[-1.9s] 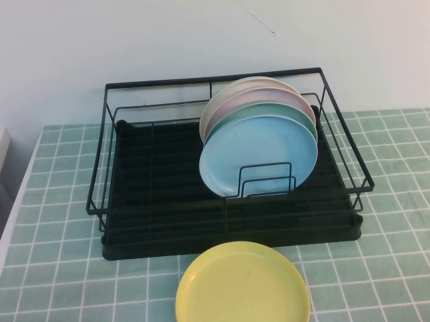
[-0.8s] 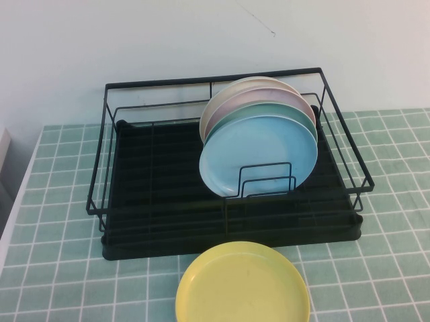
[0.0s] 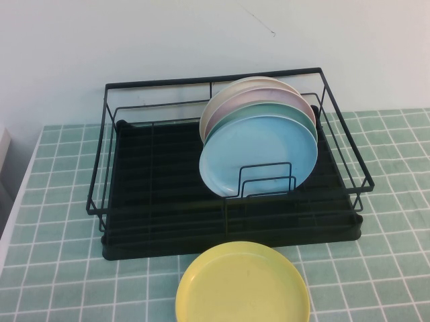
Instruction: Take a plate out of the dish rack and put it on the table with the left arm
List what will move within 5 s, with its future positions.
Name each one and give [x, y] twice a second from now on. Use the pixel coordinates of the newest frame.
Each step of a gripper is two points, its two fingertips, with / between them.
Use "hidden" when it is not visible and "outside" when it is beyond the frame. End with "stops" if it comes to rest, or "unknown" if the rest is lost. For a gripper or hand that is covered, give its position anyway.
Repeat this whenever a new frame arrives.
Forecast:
black robot gripper: outside outside outside outside outside outside outside [90, 231]/[87, 243] [136, 163]/[133, 176] [189, 100]/[186, 118] [225, 132]/[221, 159]

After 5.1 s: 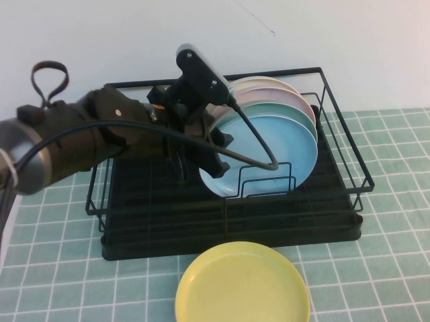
light blue plate: [259, 157] [269, 130] [280, 103] [290, 76] [237, 207] [230, 274] [233, 282] [243, 299] stops
black robot gripper: [232, 138]/[228, 167] [232, 115]/[231, 147] [232, 93]/[233, 127] [232, 70]/[236, 107] [181, 174]/[183, 202] [181, 231]/[177, 263] [197, 235]/[189, 273] [189, 236]/[192, 271] [172, 181]/[165, 197] outside outside

